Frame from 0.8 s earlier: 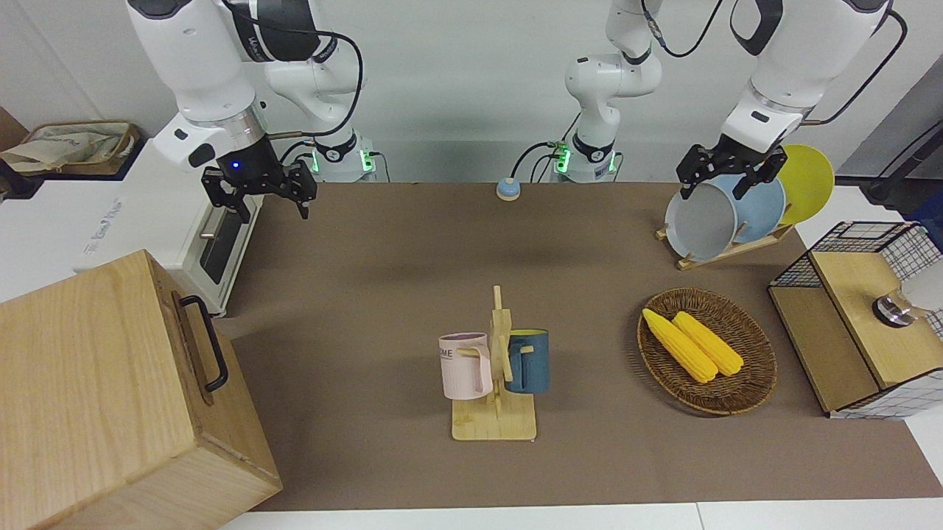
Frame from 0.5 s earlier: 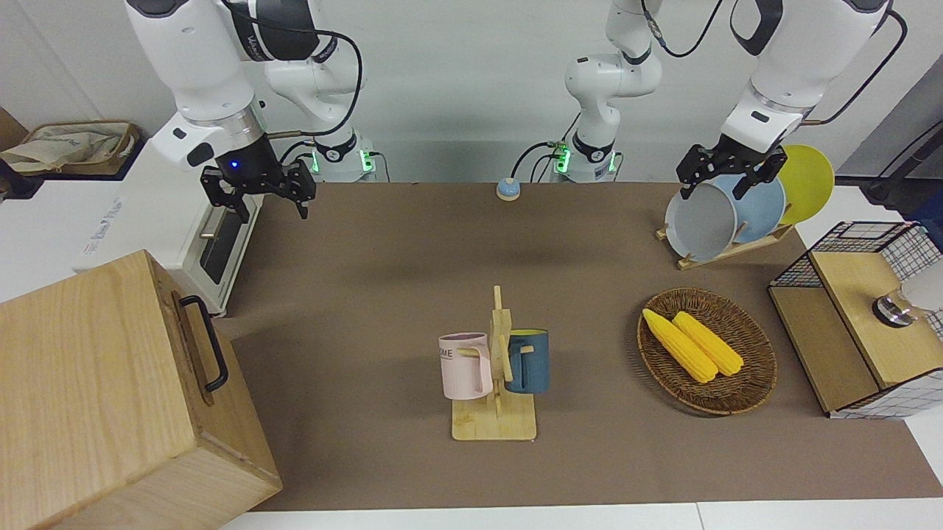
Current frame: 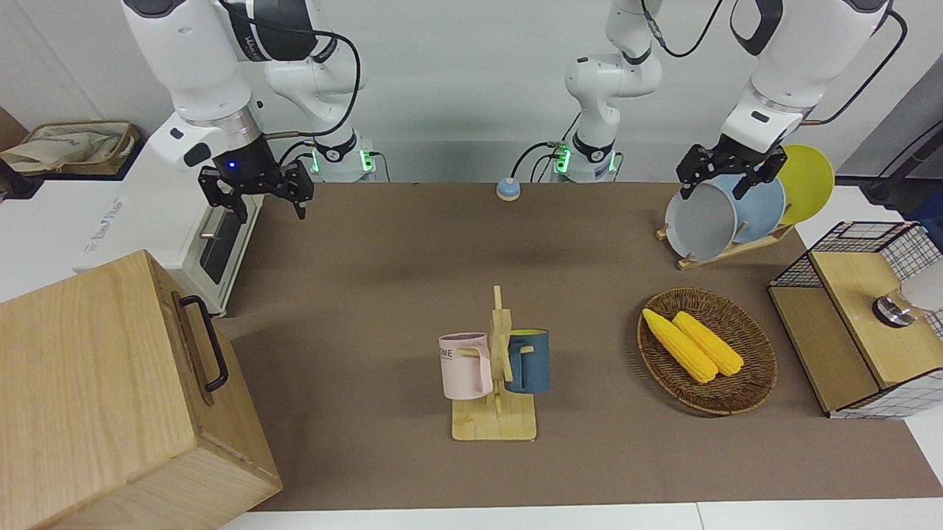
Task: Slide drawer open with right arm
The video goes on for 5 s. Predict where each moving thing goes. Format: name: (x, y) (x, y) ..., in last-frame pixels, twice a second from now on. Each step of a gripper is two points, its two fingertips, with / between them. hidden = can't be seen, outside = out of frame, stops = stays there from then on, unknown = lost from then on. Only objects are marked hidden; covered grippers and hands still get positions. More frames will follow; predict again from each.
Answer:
wooden drawer with black handle: (189, 358) (189, 358) (189, 358) (189, 358) (189, 358) (189, 358) (189, 358) (192, 357) (207, 352) (228, 347) (257, 336)
small green packet: hidden hidden hidden hidden hidden hidden hidden hidden hidden (227, 322) (287, 297)
robot's right gripper: (248, 220)/(301, 216) (228, 217)/(284, 217) (194, 221)/(257, 230) (200, 247)/(257, 266) (225, 302)/(261, 327) (197, 318)/(226, 343) (186, 330)/(206, 348) (194, 342)/(199, 346) (204, 337)/(210, 342) (267, 310)/(271, 315) (330, 284)/(333, 289)

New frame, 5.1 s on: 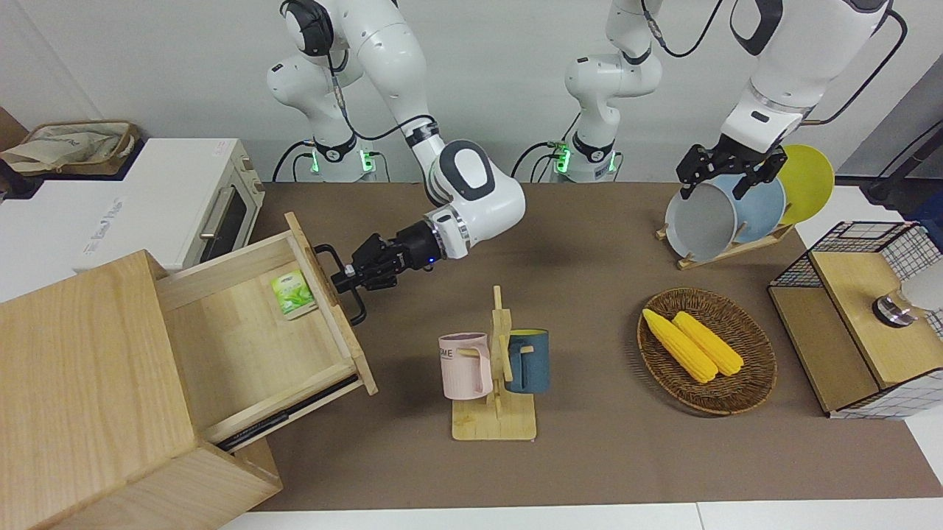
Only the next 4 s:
small green packet: (295, 294) (311, 286) stops
robot's right gripper: (337, 281)/(339, 287) (354, 273)/(356, 279) (354, 271)/(358, 280) (358, 257)/(369, 285) (367, 253)/(383, 279) (390, 228)/(418, 252) (372, 196)/(415, 216) (314, 178)/(368, 191) (245, 193)/(301, 194)

